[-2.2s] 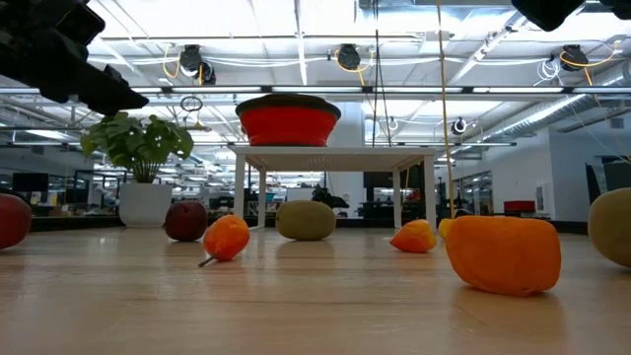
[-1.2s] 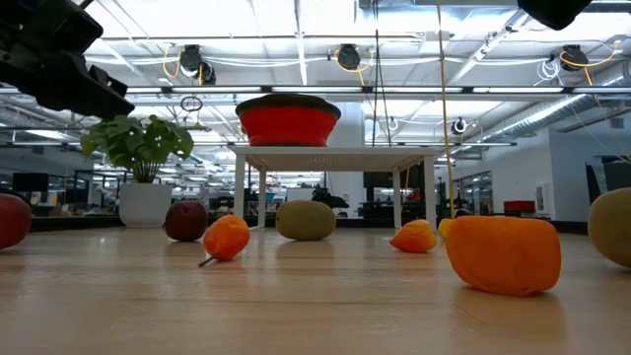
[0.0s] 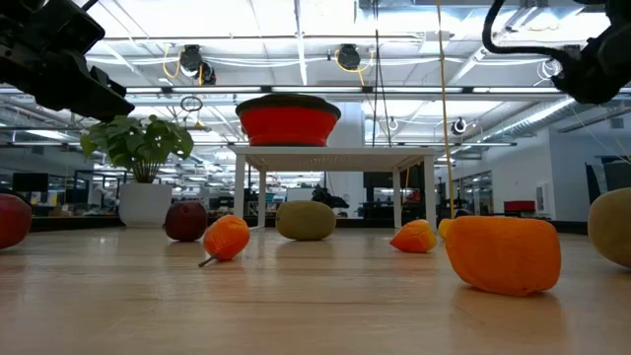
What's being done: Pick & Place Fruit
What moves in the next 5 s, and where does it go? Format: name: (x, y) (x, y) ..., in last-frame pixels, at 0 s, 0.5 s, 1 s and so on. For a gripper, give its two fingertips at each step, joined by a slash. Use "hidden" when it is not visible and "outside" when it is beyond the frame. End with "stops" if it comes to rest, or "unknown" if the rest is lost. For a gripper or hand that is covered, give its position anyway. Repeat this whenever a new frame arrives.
red and yellow mango: hidden hidden hidden hidden (588, 116) (463, 50) (397, 22) (354, 9) hidden hidden hidden
robot's left gripper: (132, 111)/(131, 111) (132, 111)/(131, 111) (132, 111)/(131, 111) (134, 109)/(132, 108) (139, 95)/(137, 94) (147, 67)/(146, 65) (164, 68)/(153, 50) (199, 46)/(180, 1) outside outside outside
robot's right gripper: outside outside outside outside (604, 128)/outside (433, 35)/(450, 68) outside/(374, 13) outside outside outside outside

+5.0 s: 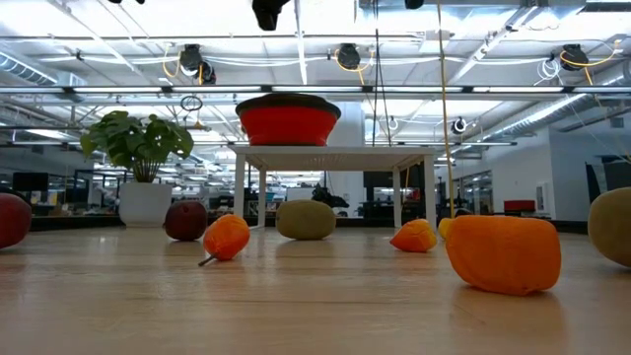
red and yellow mango: hidden hidden hidden hidden hidden hidden (315, 1) (314, 2) (305, 6) (297, 24) (291, 52)
robot's left gripper: outside outside outside outside outside outside outside outside (311, 5)/outside (299, 40)/(313, 26) (285, 66)/(299, 56)

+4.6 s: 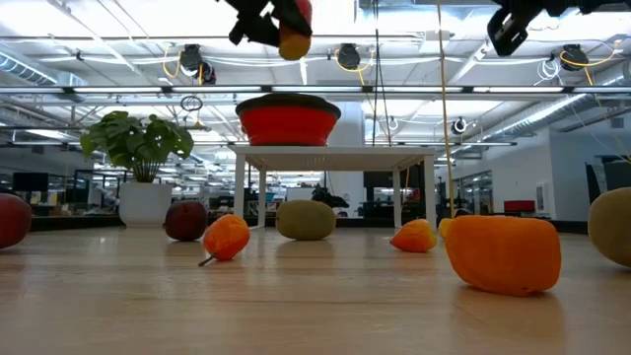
red and yellow mango: (295, 29) (290, 58) (289, 80) (293, 92) (293, 97) (294, 102) (294, 106) hidden hidden hidden hidden
robot's left gripper: (295, 47)/(310, 35) (283, 72)/(297, 61) (293, 101)/(307, 91) (290, 109)/(304, 99) (288, 115)/(302, 107) (287, 121)/(301, 113) (289, 122)/(303, 114) (287, 124)/(305, 113) (285, 94)/(302, 83) (291, 38)/(300, 23) outside

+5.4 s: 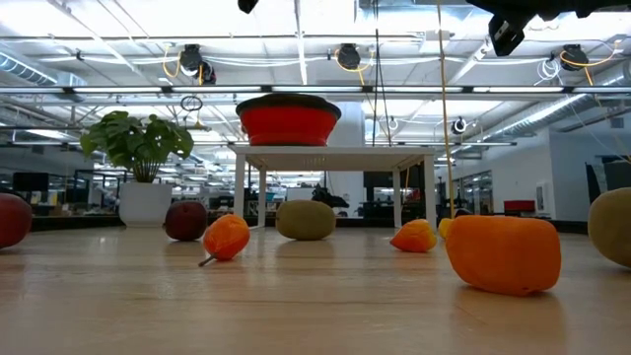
brown kiwi: (306, 220) (306, 220) (306, 220) (306, 220) (306, 220) (306, 220) (306, 220) (306, 220) (306, 220) (306, 219) (310, 194)
robot's left gripper: outside (332, 28)/(332, 26) (341, 88)/(343, 86) (322, 147)/(332, 140) (313, 153)/(339, 138) (315, 156)/(338, 146) (310, 185)/(327, 188) (308, 207)/(322, 219) (307, 219)/(319, 234) (308, 221)/(318, 234) (309, 214)/(317, 222)
robot's right gripper: outside (468, 1)/(468, 1) (468, 4)/(468, 4) (468, 4)/(468, 5) (468, 4)/(468, 5) (468, 4)/(468, 5) (467, 9)/(467, 9) stops

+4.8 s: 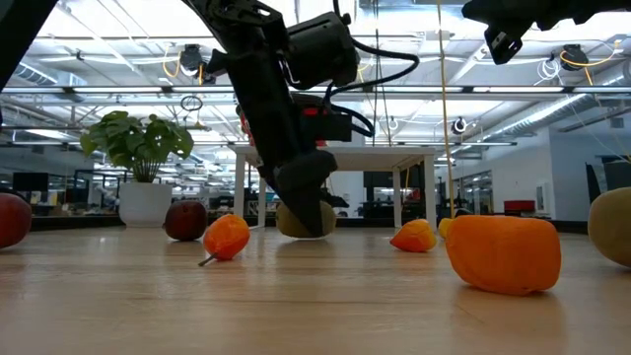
brown kiwi: (306, 219) (320, 140) (367, 4) hidden hidden hidden hidden hidden hidden (347, 21) (296, 55)
robot's left gripper: (309, 221)/(317, 231) (323, 150)/(332, 148) outside outside outside outside outside outside outside (347, 32)/(359, 10) (295, 59)/(307, 58)
robot's right gripper: (465, 11)/(465, 12) (465, 10)/(465, 11) (467, 19)/(467, 19) (470, 28)/(469, 29) stops

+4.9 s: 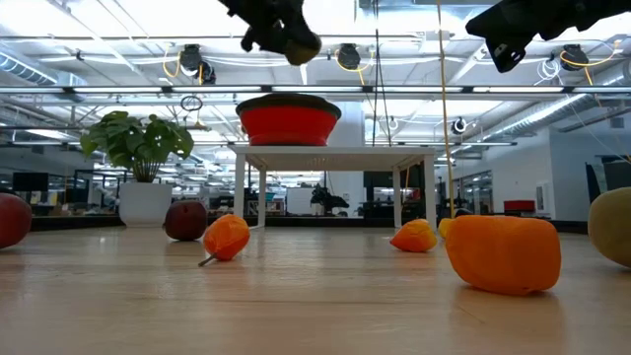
brown kiwi: (303, 47) (276, 77) (272, 96) hidden hidden hidden hidden hidden hidden hidden hidden
robot's left gripper: (304, 54)/(317, 47) (277, 79)/(288, 81) (278, 103)/(287, 107) (280, 117)/(289, 119) (281, 116)/(289, 117) (282, 115)/(292, 116) (286, 82)/(298, 84) (281, 57)/(291, 52) (256, 45)/(263, 38) (199, 23)/(204, 18) (133, 8)/(135, 7)

